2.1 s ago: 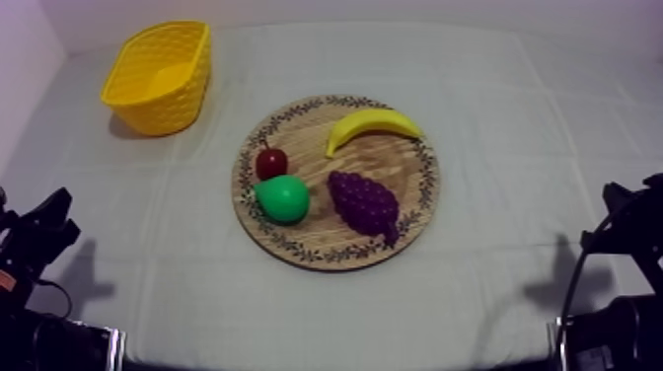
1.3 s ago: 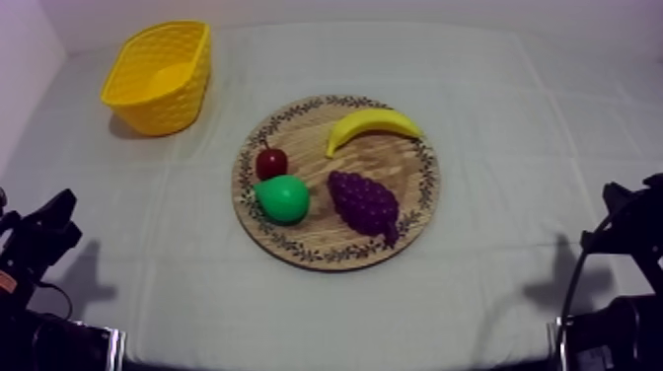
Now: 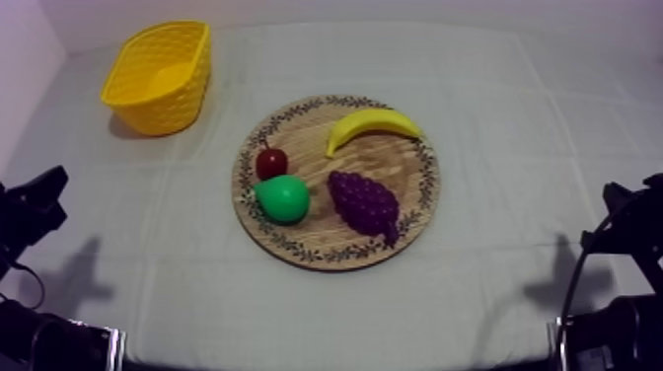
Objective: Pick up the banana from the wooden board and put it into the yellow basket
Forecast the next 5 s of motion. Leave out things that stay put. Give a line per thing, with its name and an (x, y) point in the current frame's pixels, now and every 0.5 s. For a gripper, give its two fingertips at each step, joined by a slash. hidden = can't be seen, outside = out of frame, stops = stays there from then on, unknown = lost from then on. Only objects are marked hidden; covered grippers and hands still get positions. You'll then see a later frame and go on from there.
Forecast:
robot's left gripper: (65, 175)/(65, 175) (89, 124)/(89, 124) (165, 121)/(165, 121) (251, 115)/(251, 115) (316, 91)/(316, 91) (327, 91)/(328, 91) (332, 90)/(333, 90) (304, 86)/(353, 118) (312, 91)/(356, 130) (336, 104)/(370, 149) (361, 112)/(379, 136)

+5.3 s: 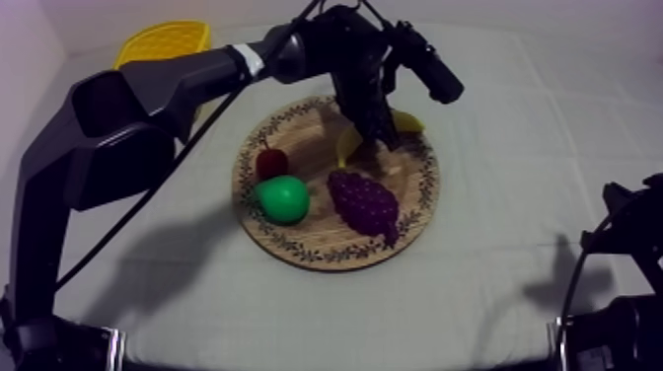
yellow banana: (376, 129) (300, 90) (224, 52) (174, 40) (163, 69) (161, 83) stops
robot's left gripper: (357, 121)/(370, 138) (335, 93)/(351, 108) (224, 33)/(242, 43) (145, 47)/(162, 53) (138, 60)/(160, 67) (147, 65)/(155, 68) (136, 65)/(137, 65) (103, 107)/(103, 108) (81, 186)/(81, 186) (75, 208)/(75, 208) (76, 207)/(76, 207)

